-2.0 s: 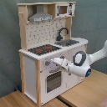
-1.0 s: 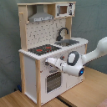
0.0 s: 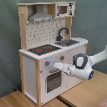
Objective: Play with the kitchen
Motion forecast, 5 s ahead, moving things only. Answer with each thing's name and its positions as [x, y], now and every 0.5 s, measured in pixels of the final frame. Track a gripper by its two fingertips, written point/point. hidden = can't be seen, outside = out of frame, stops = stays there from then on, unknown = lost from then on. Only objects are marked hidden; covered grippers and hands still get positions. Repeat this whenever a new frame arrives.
gripper: [52, 65]/[56, 67] [55, 64]/[59, 66] [57, 63]/[62, 64] [59, 61]/[64, 61] [61, 60]/[66, 59] [64, 61]/[69, 59] [66, 59]/[72, 56] [65, 58]/[71, 56] [63, 58]/[69, 56] [62, 59]/[68, 57] [59, 60]/[65, 58]

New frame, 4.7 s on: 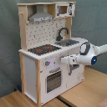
gripper: [61, 59]/[67, 57] [59, 61]/[65, 59] [60, 63]/[65, 62] [60, 63]/[65, 63] [60, 63]/[65, 65] [61, 63]/[65, 66] [61, 64]/[65, 68] [62, 65]/[65, 70] [64, 66]/[66, 72] [65, 65]/[66, 72] [66, 63]/[66, 70]

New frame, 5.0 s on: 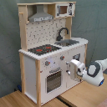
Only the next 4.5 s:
gripper: [66, 63]/[66, 70] [67, 62]/[66, 69] [67, 62]/[65, 70] [66, 63]/[64, 71] [63, 63]/[61, 71] [61, 65]/[59, 73] [60, 65]/[59, 73] [58, 65]/[58, 73] [57, 65]/[58, 73] [59, 65]/[60, 72]

